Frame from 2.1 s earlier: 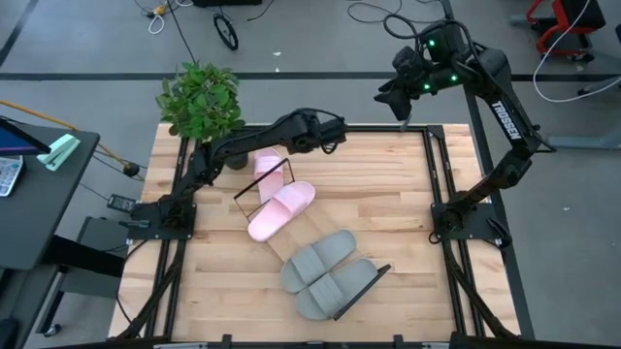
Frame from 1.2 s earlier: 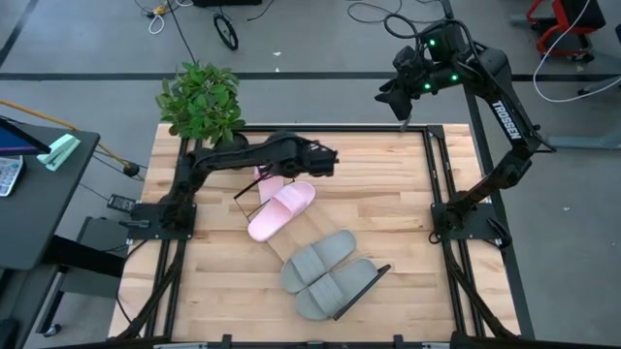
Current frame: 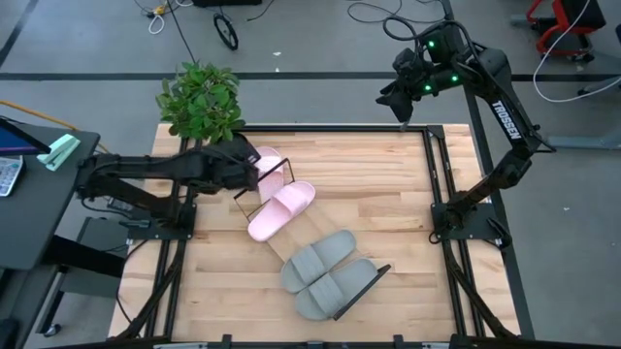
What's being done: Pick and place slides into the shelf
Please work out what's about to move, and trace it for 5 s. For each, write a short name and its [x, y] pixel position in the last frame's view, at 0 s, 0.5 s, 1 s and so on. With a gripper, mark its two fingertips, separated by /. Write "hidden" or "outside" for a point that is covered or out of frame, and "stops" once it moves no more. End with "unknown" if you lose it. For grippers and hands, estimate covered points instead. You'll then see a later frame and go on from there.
robot's left gripper: [244, 161]/[245, 161] [243, 173]/[243, 172] [246, 174]/[246, 174] [240, 171]/[241, 170] [241, 172]/[242, 171] [245, 169]/[249, 166] [251, 177]/[262, 170] [255, 178]/[266, 171] [258, 178]/[267, 170] stops

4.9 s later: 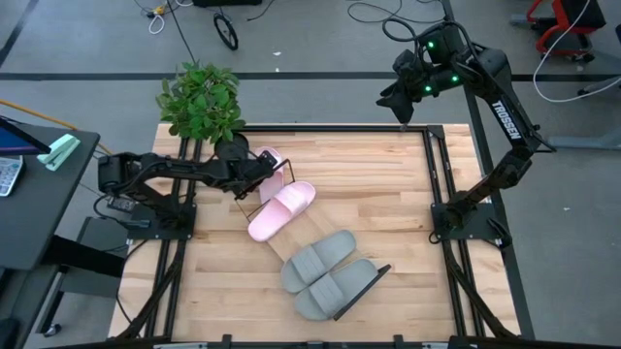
pink slide sandal: [270, 176] [270, 176] [270, 176] [270, 176] [270, 176] [270, 176] [270, 173] [270, 170] [267, 167] [264, 163] [269, 158]
robot's left gripper: [260, 177]/[269, 168] [264, 174]/[271, 166] [264, 172]/[268, 168] [264, 170]/[264, 169] [264, 170]/[264, 169] [265, 168]/[265, 167] [267, 165]/[268, 165] [267, 163]/[267, 162] [265, 159]/[265, 158] [268, 156]/[269, 156] [273, 151]/[273, 150]

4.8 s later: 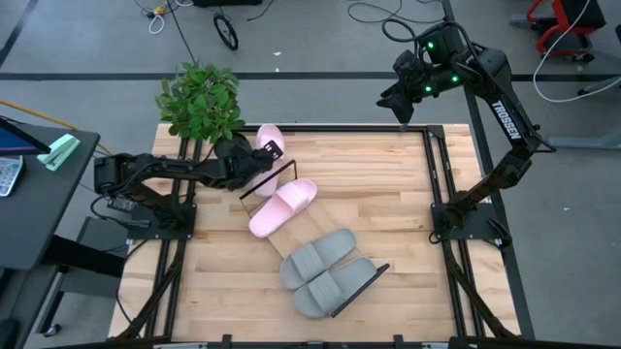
pink slide sandal: [268, 160] [271, 155] [272, 149] [276, 139] [285, 129] [297, 125] [310, 143] [312, 182] [307, 199] [304, 213] [297, 218]
robot's left gripper: [272, 153]/[272, 152] [274, 147]/[275, 147] [276, 142]/[276, 142] [281, 134]/[281, 134] [289, 127]/[289, 127] [300, 123]/[300, 123] [312, 142]/[312, 142] [315, 178]/[315, 178] [312, 197]/[313, 197] [309, 211]/[309, 211] [303, 216]/[303, 216]

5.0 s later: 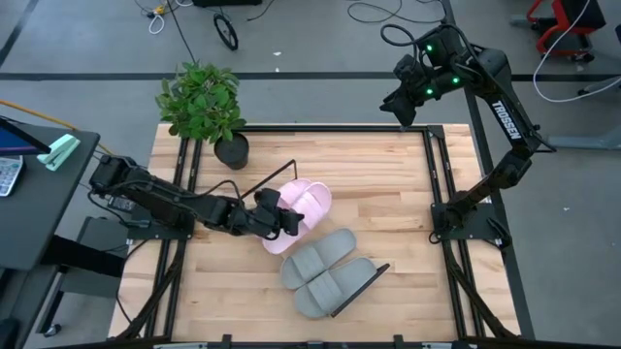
robot's left gripper: [303, 216]/[303, 216] [303, 220]/[303, 220] [305, 225]/[306, 225] [307, 229]/[308, 229] [307, 229]/[307, 230] [305, 229]/[306, 229] [304, 229]/[305, 229] [304, 229]/[304, 230] [301, 228]/[302, 229] [305, 229]/[305, 229] [312, 234]/[312, 235]

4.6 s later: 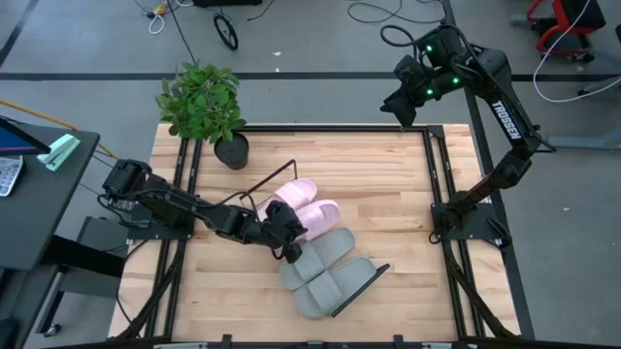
robot's left gripper: [306, 229]/[307, 229] [312, 234]/[312, 235] [310, 229]/[313, 236] [302, 224]/[308, 236] [300, 204]/[306, 216] [308, 178]/[314, 190] [303, 172]/[308, 180] [294, 176]/[298, 183] stops
robot's right gripper: [380, 109]/[383, 103] [380, 109]/[383, 103] [381, 111]/[384, 105] [379, 123]/[383, 115] [359, 170]/[360, 164] [344, 197]/[345, 190] [340, 200]/[340, 193] [334, 205]/[334, 198] [332, 206]/[332, 204] [335, 208]/[335, 207] [336, 208]/[336, 208]

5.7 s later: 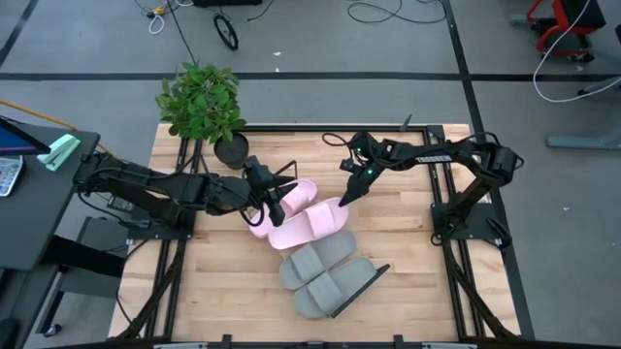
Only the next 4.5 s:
robot's left gripper: [294, 178]/[297, 183] [295, 178]/[297, 183] [295, 178]/[297, 183] [295, 178]/[297, 183] [295, 178]/[297, 182] [295, 178]/[297, 182] [295, 179]/[297, 183] [295, 179]/[297, 183] [295, 190]/[296, 191] [290, 215]/[290, 215]
robot's right gripper: [338, 205]/[339, 205] [334, 203]/[334, 203] [336, 198]/[336, 198] [333, 208]/[334, 208] [329, 207]/[329, 207] [327, 207]/[327, 205] [327, 203]/[327, 200] [337, 197]/[337, 192] [350, 197]/[349, 196] [351, 209]/[351, 209]

